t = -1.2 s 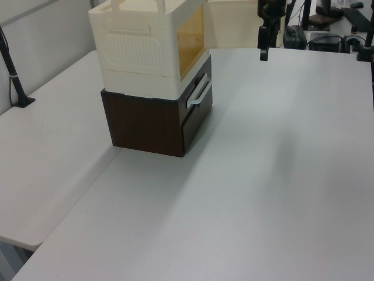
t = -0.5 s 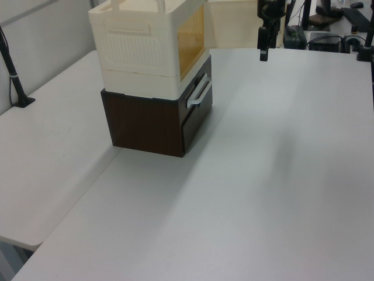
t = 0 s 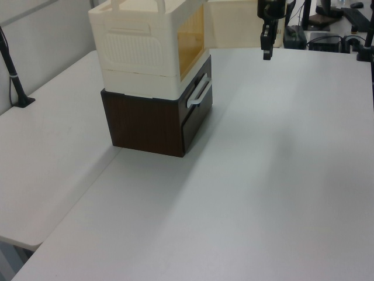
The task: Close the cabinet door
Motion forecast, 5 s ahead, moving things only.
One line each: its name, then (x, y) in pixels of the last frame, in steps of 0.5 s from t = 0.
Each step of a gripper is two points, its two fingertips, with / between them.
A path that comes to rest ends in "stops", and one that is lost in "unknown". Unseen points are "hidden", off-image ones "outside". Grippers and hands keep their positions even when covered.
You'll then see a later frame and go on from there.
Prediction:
cream cabinet door with orange handle: (245, 23) (245, 23) (245, 23) (245, 23) (246, 24) (235, 31) (210, 39) (194, 40) stops
gripper: (268, 57)/(267, 60) (265, 44)/(265, 44) outside outside outside (250, 10)/(250, 10) (248, 12)/(248, 12) (247, 16)/(247, 16) (246, 32)/(246, 33) (212, 43)/(212, 43) (196, 41)/(196, 41)

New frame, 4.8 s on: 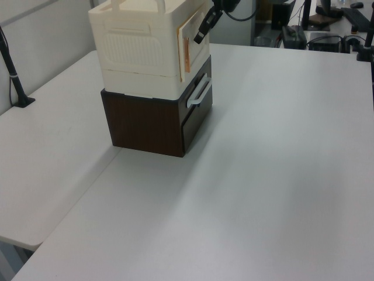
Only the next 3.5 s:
gripper: (196, 42)/(196, 42) (195, 40)/(195, 40) (190, 36)/(190, 36) (190, 38)/(190, 38) (223, 60)/(223, 60) (255, 53)/(255, 53) (269, 48)/(267, 51) (274, 40)/(268, 51)

